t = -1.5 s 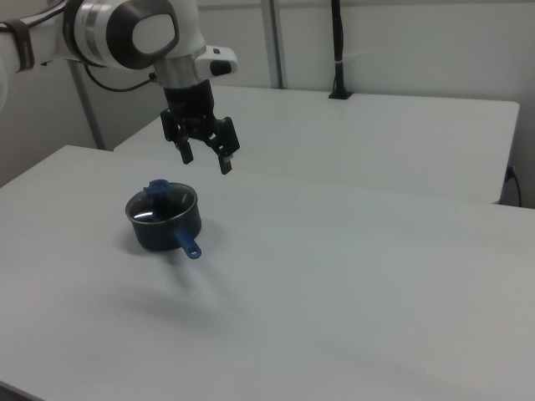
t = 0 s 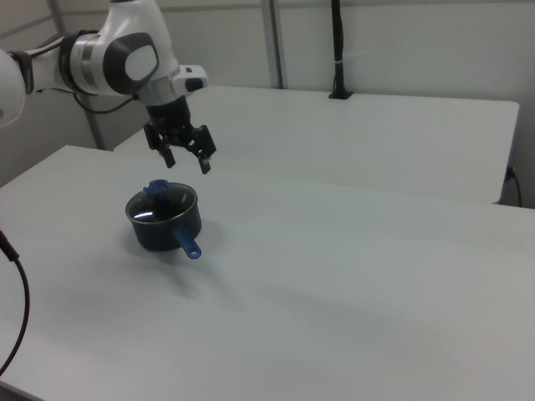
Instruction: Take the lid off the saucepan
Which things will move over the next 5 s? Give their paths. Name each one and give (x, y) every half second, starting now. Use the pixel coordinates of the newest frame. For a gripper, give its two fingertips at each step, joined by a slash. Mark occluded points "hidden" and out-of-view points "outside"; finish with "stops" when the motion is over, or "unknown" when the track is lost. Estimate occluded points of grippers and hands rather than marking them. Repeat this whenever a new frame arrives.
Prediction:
glass lid with blue knob: (161, 201) (161, 201) (161, 201) (158, 202) (146, 221) (133, 240) (124, 258) (131, 275) (138, 291) (142, 300) (142, 300)
gripper: (204, 171)/(172, 166) (173, 177)/(142, 174) (164, 188)/(137, 186) (163, 189)/(145, 188) (159, 160)/(140, 158) (134, 187)/(111, 184) (132, 250)/(109, 249) (141, 276)/(119, 275) (147, 285)/(125, 284) (155, 267)/(123, 266) (171, 184)/(138, 182)

